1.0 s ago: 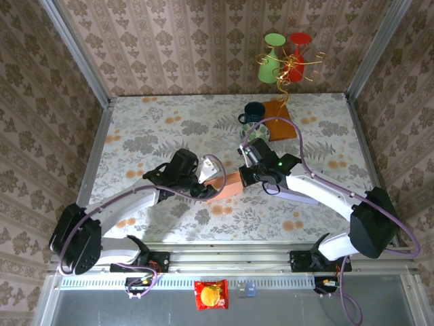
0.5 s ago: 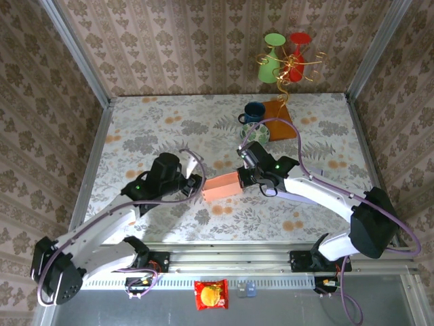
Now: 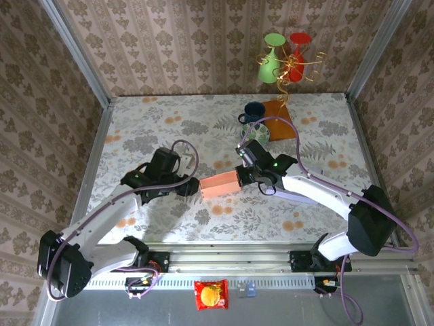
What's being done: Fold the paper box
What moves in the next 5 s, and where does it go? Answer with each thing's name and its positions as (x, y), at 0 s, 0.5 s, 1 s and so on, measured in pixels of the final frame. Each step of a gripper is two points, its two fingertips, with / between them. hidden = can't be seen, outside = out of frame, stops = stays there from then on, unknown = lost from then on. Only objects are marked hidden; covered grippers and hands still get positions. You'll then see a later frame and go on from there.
robot's left gripper: (188, 182)/(197, 185) (192, 180)/(200, 183) (195, 181)/(200, 183) (198, 180)/(199, 181) (199, 180)/(199, 180) (199, 178)/(199, 178) (200, 180)/(200, 180) (201, 182)/(201, 182) (201, 182)/(202, 182) (199, 184)/(203, 184) (191, 179)/(202, 177)
robot's right gripper: (241, 173)/(242, 173) (241, 173)/(242, 173) (241, 173)/(242, 173) (241, 173)/(242, 173) (241, 173)/(241, 172) (241, 173)/(241, 172) (241, 174)/(241, 174) (241, 165)/(253, 171) (241, 167)/(249, 177) (242, 174)/(248, 182) (242, 176)/(247, 182)

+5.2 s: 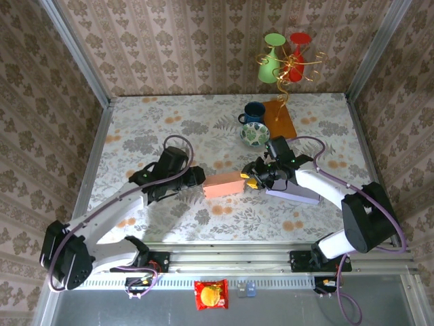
pink paper box: (224, 185) (224, 185) (227, 187) (229, 193) (228, 202) stops
robot's left gripper: (193, 178)/(202, 176) (200, 184)/(205, 183) (203, 186)/(207, 186) (204, 201)/(208, 202) (185, 175)/(205, 171) (141, 176)/(163, 165) (121, 174)/(146, 165) (116, 172)/(141, 166) (115, 170)/(139, 163) (121, 157)/(146, 154) (124, 157)/(147, 153)
robot's right gripper: (242, 176)/(247, 183) (242, 177)/(247, 183) (243, 180)/(248, 184) (252, 195)/(258, 198) (257, 179)/(278, 184) (288, 170)/(314, 176) (305, 162)/(331, 168) (291, 152)/(315, 154) stops

